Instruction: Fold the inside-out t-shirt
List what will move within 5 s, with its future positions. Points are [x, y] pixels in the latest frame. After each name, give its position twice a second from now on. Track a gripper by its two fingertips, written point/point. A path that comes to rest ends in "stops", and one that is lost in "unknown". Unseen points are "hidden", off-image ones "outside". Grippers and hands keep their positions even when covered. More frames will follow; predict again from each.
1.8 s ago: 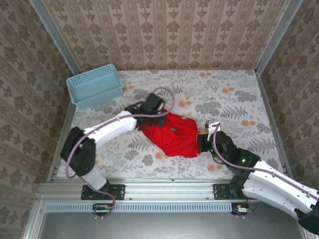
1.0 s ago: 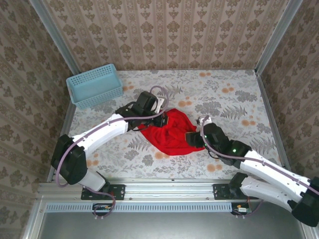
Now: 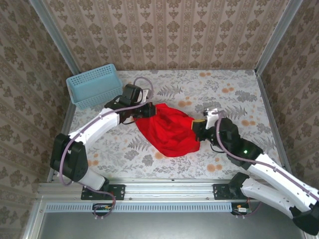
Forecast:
red t-shirt: [168, 130] [171, 132] [173, 133] [176, 126] [186, 129] [187, 136] [184, 139] [183, 139] [178, 137] [175, 138] [174, 138]
robot's left gripper: [154, 112]/[155, 112] [155, 125]/[165, 128] [166, 137]/[172, 138] [167, 113]/[168, 113] [165, 88]/[165, 88] [142, 136]/[142, 136] [140, 138]/[140, 138] [139, 138]/[140, 138] [130, 124]/[130, 124] [132, 123]/[133, 123] [137, 127]/[137, 127]
robot's right gripper: [192, 122]/[193, 122] [195, 131]/[195, 131] [195, 131]/[195, 131] [210, 130]/[210, 130] [213, 116]/[214, 116] [188, 141]/[197, 141] [187, 134]/[196, 133] [190, 133]/[191, 133] [193, 113]/[193, 113] [198, 140]/[202, 141] [191, 140]/[198, 141]

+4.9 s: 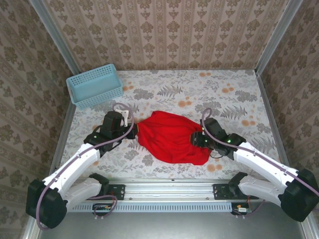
red t-shirt: [174, 138] [174, 138] [175, 128] [174, 127] [172, 133] [172, 134] [173, 134] [172, 134] [172, 134] [171, 134] [169, 133]
robot's left gripper: [137, 127]/[137, 127] [137, 127]/[137, 127] [135, 118]/[135, 118] [129, 87]/[129, 87] [129, 126]/[136, 126] [146, 139]/[156, 141] [173, 143]/[184, 149] [177, 144]/[183, 146] [177, 144]/[179, 145] [177, 143]/[177, 143] [171, 113]/[172, 114]
robot's right gripper: [192, 138]/[199, 138] [187, 143]/[195, 142] [193, 131]/[194, 131] [218, 108]/[218, 108] [187, 135]/[188, 135] [177, 129]/[185, 129] [202, 145]/[210, 147] [192, 134]/[197, 135] [191, 132]/[195, 133] [194, 131]/[195, 131] [194, 130]/[194, 130]

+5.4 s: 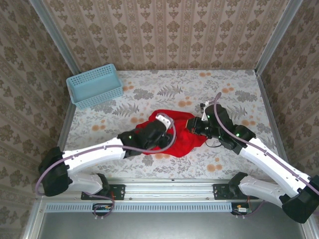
robot's left gripper: [165, 131]/[173, 136] [171, 133]/[177, 135] [176, 134]/[176, 134] [178, 142]/[178, 143] [177, 138]/[177, 138] [178, 140]/[178, 140] [174, 138]/[174, 138] [176, 144]/[176, 144] [181, 148]/[181, 148] [177, 145]/[181, 148] [182, 148]/[188, 153]
robot's right gripper: [187, 124]/[187, 124] [179, 126]/[180, 126] [188, 123]/[189, 124] [196, 123]/[196, 123] [190, 137]/[198, 137] [184, 136]/[191, 137] [195, 133]/[196, 133] [193, 139]/[201, 141] [194, 141]/[196, 141] [198, 152]/[198, 153] [192, 150]/[192, 150]

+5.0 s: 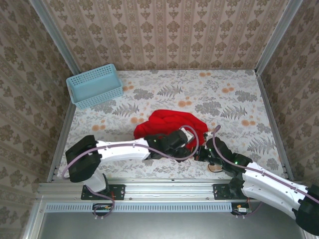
robot's left gripper: [182, 148]/[188, 153] [179, 145]/[180, 146] [183, 149]/[183, 149] [186, 148]/[186, 148] [184, 148]/[184, 148] [182, 147]/[182, 147] [184, 147]/[184, 147] [180, 144]/[181, 144] [177, 142]/[180, 144] [181, 145]/[186, 150] [185, 150]/[185, 150]
robot's right gripper: [192, 150]/[192, 150] [194, 151]/[194, 151] [198, 155]/[201, 156] [191, 150]/[196, 150] [187, 149]/[192, 149] [185, 147]/[189, 147] [186, 148]/[190, 147] [190, 146]/[190, 146] [188, 147]/[189, 147] [188, 147]/[188, 147] [189, 147]/[192, 147]

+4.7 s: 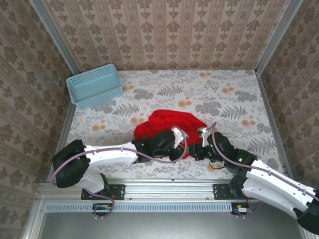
red t-shirt: [172, 133] [172, 133] [172, 133] [172, 133] [172, 133] [164, 127] [159, 124] stops
robot's left gripper: [184, 149]/[186, 150] [185, 150]/[185, 150] [185, 150]/[185, 150] [182, 150]/[183, 152] [175, 145]/[181, 148] [163, 134]/[168, 136] [163, 132]/[169, 135] [161, 143]/[167, 146] [162, 144]/[168, 147] [170, 146]/[174, 148] [178, 141]/[178, 141]
robot's right gripper: [187, 148]/[189, 148] [190, 147]/[193, 146] [190, 148]/[190, 148] [193, 147]/[193, 147] [198, 147]/[198, 147] [206, 148]/[206, 148] [196, 150]/[200, 150] [176, 151]/[184, 150] [179, 145]/[180, 145] [181, 146]/[186, 145] [181, 151]/[189, 151]

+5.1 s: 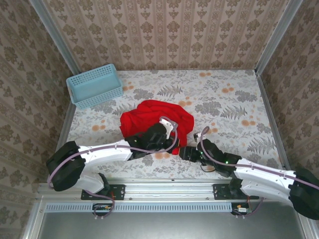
red t-shirt: [159, 124] [159, 123] [159, 123] [159, 123] [159, 123] [159, 123] [162, 124] [164, 126] stops
robot's left gripper: [178, 140]/[178, 140] [180, 138]/[180, 138] [176, 130]/[176, 130] [170, 124]/[171, 124] [180, 132]/[180, 132] [182, 132]/[182, 132] [154, 124]/[163, 125] [151, 142]/[162, 142] [161, 127]/[161, 127] [148, 121]/[148, 121] [141, 127]/[141, 127]
robot's right gripper: [180, 150]/[188, 150] [178, 153]/[182, 153] [182, 149]/[183, 149] [188, 151]/[189, 151] [182, 146]/[189, 145] [179, 143]/[180, 143] [203, 139]/[204, 139] [207, 142]/[207, 142] [214, 142]/[215, 142] [203, 143]/[208, 143] [192, 151]/[199, 151]

